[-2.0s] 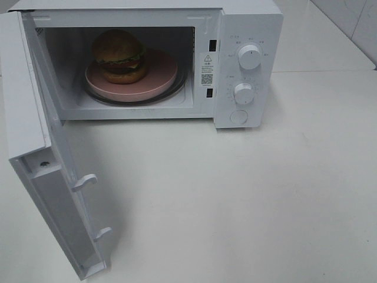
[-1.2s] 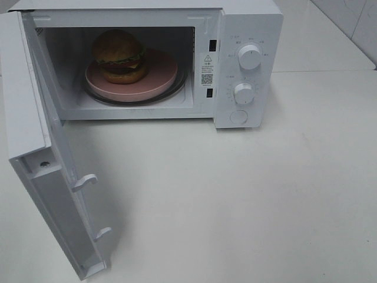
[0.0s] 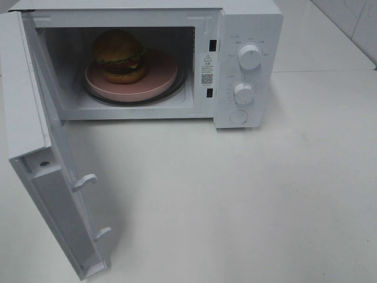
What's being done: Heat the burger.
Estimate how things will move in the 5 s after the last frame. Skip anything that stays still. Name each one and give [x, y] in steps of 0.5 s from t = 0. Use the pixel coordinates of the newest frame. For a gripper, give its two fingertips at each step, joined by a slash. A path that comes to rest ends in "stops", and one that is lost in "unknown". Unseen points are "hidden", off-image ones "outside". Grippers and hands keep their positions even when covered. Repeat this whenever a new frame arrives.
white microwave door: [48, 139] [48, 139] [48, 139] [48, 139] [55, 136] [90, 118] [116, 90] [118, 78] [118, 75] [119, 74] [119, 72]
left gripper: outside outside outside outside outside [53, 99]/[55, 105] [97, 92]/[99, 98] [137, 75]/[140, 80] [165, 52]/[168, 56] [184, 39]/[188, 43] [199, 41]/[202, 44]

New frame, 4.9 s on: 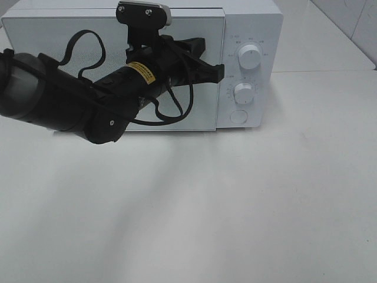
left gripper: [200, 41]/[204, 45] [193, 38]/[197, 42] [183, 85]/[188, 90] [173, 131]/[180, 137] [115, 129]/[123, 134] outside outside outside outside outside outside

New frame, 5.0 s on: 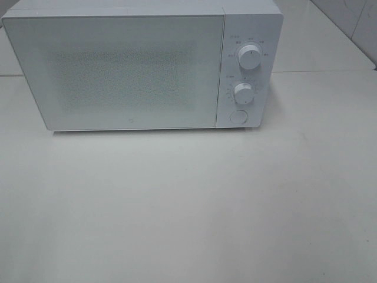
right gripper: outside outside outside outside outside outside [356, 86]/[376, 90] [325, 97]/[362, 105] [295, 112]/[338, 118] [264, 106]/[306, 110] [253, 101]/[294, 104]

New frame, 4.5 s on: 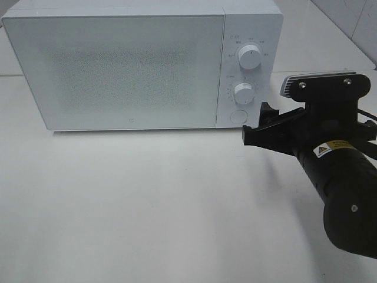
right gripper: [264, 106]/[306, 110] [253, 101]/[294, 104] [241, 95]/[281, 98] [230, 90]/[268, 93] [224, 90]/[263, 92] [221, 91]/[260, 93] [230, 91]/[255, 93] [233, 91]/[254, 95] [235, 89]/[251, 97] [238, 86]/[248, 101] [242, 84]/[245, 104]

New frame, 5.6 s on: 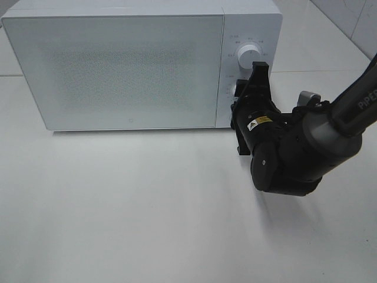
right gripper: [243, 83]/[242, 104] [242, 82]/[241, 105] [229, 77]/[230, 115] [229, 87]/[238, 125] [235, 103]/[258, 124] [247, 111]/[284, 109] [292, 132]/[330, 130] outside outside outside outside

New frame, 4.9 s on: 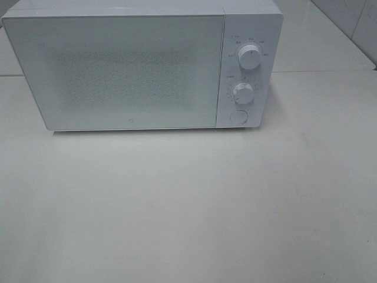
right gripper: outside outside outside outside outside [370, 67]/[376, 72] [337, 83]/[370, 91] [296, 105]/[338, 111] [256, 127]/[300, 131] [263, 128]/[290, 132] [280, 124]/[288, 127]

